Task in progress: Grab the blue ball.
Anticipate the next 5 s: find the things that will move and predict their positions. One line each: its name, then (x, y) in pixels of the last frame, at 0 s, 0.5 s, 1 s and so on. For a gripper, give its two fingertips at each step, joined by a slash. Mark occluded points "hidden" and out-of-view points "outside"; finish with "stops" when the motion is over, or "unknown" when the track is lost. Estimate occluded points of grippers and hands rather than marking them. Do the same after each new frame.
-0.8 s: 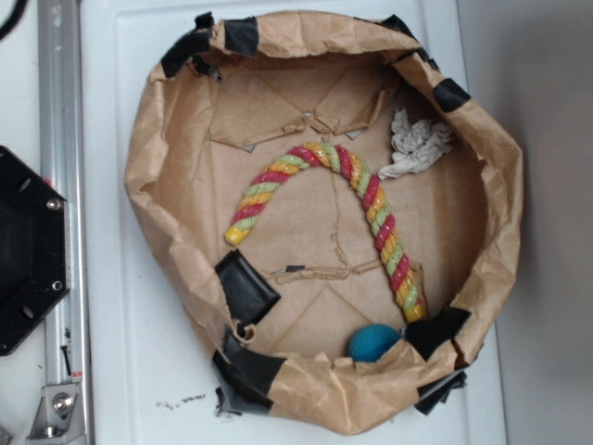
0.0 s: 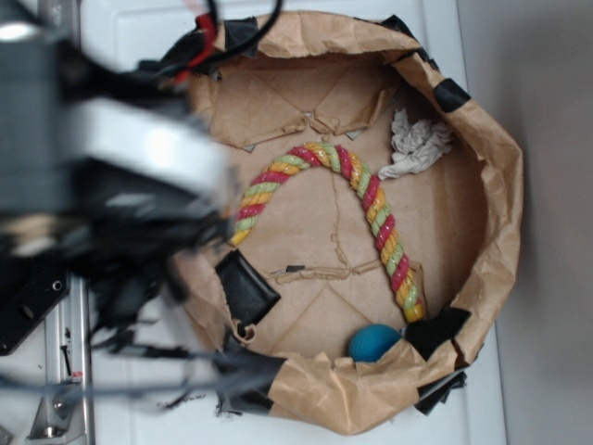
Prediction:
blue ball: (374, 348) (374, 348) (374, 348) (381, 350) (393, 354) (334, 357) (302, 360) (337, 353) (371, 348) (374, 343) (374, 348)
black robot gripper: (139, 218)/(153, 292) (274, 195)/(284, 265) (307, 258)/(320, 324) (330, 294)/(345, 357) (361, 297)/(380, 357) (308, 232)/(324, 294) (303, 181)/(303, 253) (318, 210)/(322, 297) (308, 223)/(341, 308) (312, 243)/(367, 309) (320, 282)/(380, 333)

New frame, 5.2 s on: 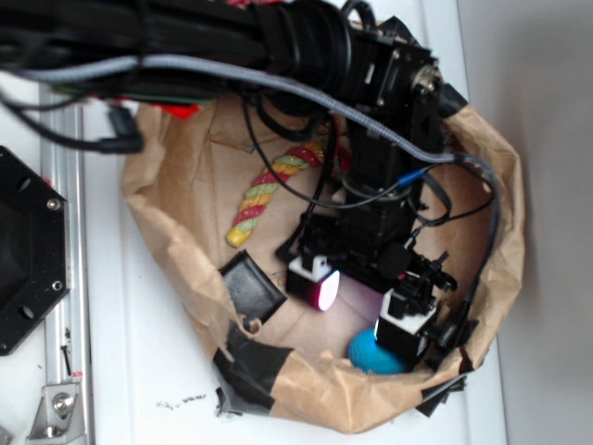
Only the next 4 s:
blue ball: (375, 351) (366, 349) (344, 357) (328, 359) (322, 358) (315, 354) (307, 346) (327, 219) (292, 187)
black leather wallet: (250, 289) (245, 293) (245, 293) (243, 294) (233, 297) (236, 301) stops
black robot gripper: (322, 299)/(385, 343) (309, 286)/(371, 325) (313, 263)/(380, 290) (318, 278)/(383, 299) (302, 324)/(351, 343) (306, 335)/(323, 340) (302, 317)/(313, 323) (319, 190)/(330, 197) (293, 165)/(305, 178)

